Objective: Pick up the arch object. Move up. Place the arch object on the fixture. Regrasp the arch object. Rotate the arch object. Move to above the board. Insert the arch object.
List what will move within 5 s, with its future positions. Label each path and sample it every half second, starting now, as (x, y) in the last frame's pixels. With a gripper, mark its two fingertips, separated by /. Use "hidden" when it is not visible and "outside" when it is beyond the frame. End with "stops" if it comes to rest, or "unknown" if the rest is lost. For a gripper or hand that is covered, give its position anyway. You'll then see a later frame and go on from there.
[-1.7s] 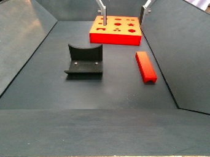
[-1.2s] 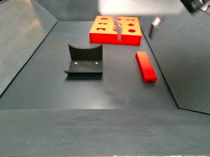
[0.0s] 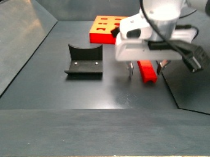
red arch block: (146, 67) (145, 66) (144, 65) (144, 64) (146, 58) (148, 47) (151, 33) (153, 19) (138, 20) (122, 20) (108, 16)
gripper: (132, 74)/(156, 74) (132, 78)/(155, 77) (139, 77)/(150, 77) (141, 74)/(152, 74) (141, 69)/(152, 69) (144, 57)/(156, 57) (148, 42)/(162, 42) (147, 28)/(161, 28) (130, 28)/(143, 29) (115, 29)/(128, 29) (102, 26)/(115, 27)

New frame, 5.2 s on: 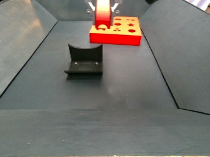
red arch block: (103, 13) (91, 8) (84, 13) hidden (85, 50) stops
gripper: (96, 23)/(109, 24) (84, 21)/(98, 21) (78, 29)/(91, 28) (80, 50)/(91, 50) (79, 65)/(90, 64) (73, 64)/(96, 64) (69, 50)/(94, 50) (66, 34)/(93, 34) (65, 5)/(93, 4) outside outside

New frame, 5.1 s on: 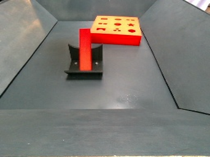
red arch block: (85, 50) (85, 50) (85, 50) (85, 50) (85, 50) (85, 50) (85, 50) (87, 49) (96, 37) (109, 28) (124, 20)
gripper: outside outside outside outside outside (71, 20)/(97, 18) (73, 36)/(97, 35) (82, 41)/(92, 40) (89, 30)/(101, 29) (98, 12)/(112, 11) outside

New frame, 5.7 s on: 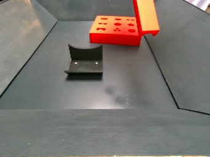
red arch block: (145, 8) (136, 13) (131, 16) (133, 16) (134, 16) (135, 16) (135, 15) (135, 15) (135, 15) (135, 15) (135, 21)

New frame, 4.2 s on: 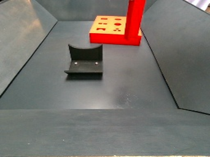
red arch block: (135, 15) (136, 15) (134, 26) (132, 36) (131, 43) stops
gripper: outside outside (144, 2)/(131, 2) (139, 25)/(127, 25) (143, 36)/(118, 36) (147, 20)/(120, 19) (148, 14)/(122, 15) (146, 13)/(124, 17) (142, 11)/(128, 18) (137, 11)/(133, 19) (133, 10)/(139, 20)

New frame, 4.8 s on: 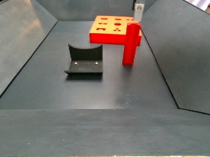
red arch block: (131, 45) (131, 45) (131, 45) (131, 45) (131, 45) (131, 45) (131, 44) (134, 39) (138, 25) (136, 12) (135, 0)
gripper: (134, 10)/(137, 20) (130, 10)/(142, 20) (126, 11)/(146, 19) (123, 12)/(149, 18) (121, 13)/(150, 17) (122, 15)/(150, 16) (120, 31)/(146, 31) (127, 36)/(138, 36) (134, 15)/(146, 16) outside outside

